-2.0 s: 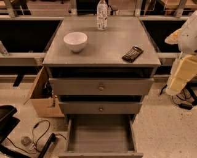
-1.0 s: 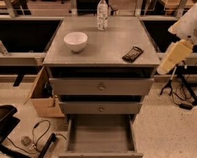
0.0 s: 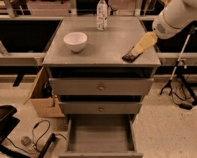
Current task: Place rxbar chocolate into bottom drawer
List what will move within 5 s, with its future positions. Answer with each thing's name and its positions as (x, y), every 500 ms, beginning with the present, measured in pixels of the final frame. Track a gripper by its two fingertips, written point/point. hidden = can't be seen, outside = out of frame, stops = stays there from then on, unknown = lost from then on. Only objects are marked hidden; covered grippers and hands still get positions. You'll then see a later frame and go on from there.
robot gripper with yellow fingers: (133, 53)/(159, 29) (132, 49)/(160, 30) (126, 43)/(161, 33) (120, 42)/(155, 38) (114, 41)/(149, 43) (115, 40)/(149, 43) (118, 39)/(153, 46) (118, 41)/(153, 48) (118, 43)/(153, 50) (119, 47)/(152, 54) (121, 48)/(151, 58)

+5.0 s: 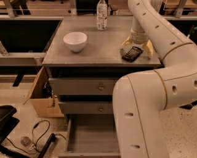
black rxbar chocolate bar: (133, 54) (131, 54) (130, 54) (129, 54) (130, 54) (129, 48) (144, 43) (140, 42) (149, 47) (165, 56) (188, 73)
robot gripper with yellow fingers: (121, 48)/(151, 58) (124, 49)/(145, 55) (125, 49)/(139, 53) (125, 49)/(138, 53) (127, 49)/(138, 52) (133, 42)/(136, 42) (143, 33)/(146, 33) (142, 33)/(145, 33) (152, 38)/(156, 39) (170, 48)/(173, 49) (191, 63)/(195, 65)

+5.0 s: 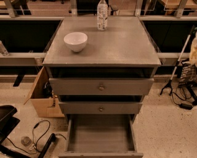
black rxbar chocolate bar: (188, 73) (182, 103) (166, 119) (162, 123) (155, 126) (143, 131) (138, 136) (134, 134) (122, 130) (113, 127) (112, 127)
robot gripper with yellow fingers: (191, 63)/(195, 65) (183, 92)/(185, 94) (168, 110)/(170, 112) (164, 114)/(165, 116) (156, 117)/(158, 119) (143, 122)/(144, 124) (137, 127)/(139, 129) (133, 126)/(135, 128) (122, 123)/(124, 124) (115, 121)/(116, 123) (114, 122)/(115, 123)

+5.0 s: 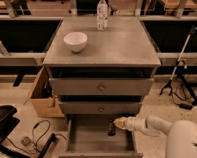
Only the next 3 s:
black rxbar chocolate bar: (112, 127) (112, 129) (116, 138) stops
robot gripper with yellow fingers: (114, 122)/(115, 123) (113, 121)/(114, 124) (112, 116)/(116, 129) (114, 111)/(120, 133) (115, 110)/(122, 133) (121, 112)/(132, 135) (127, 115)/(144, 139)

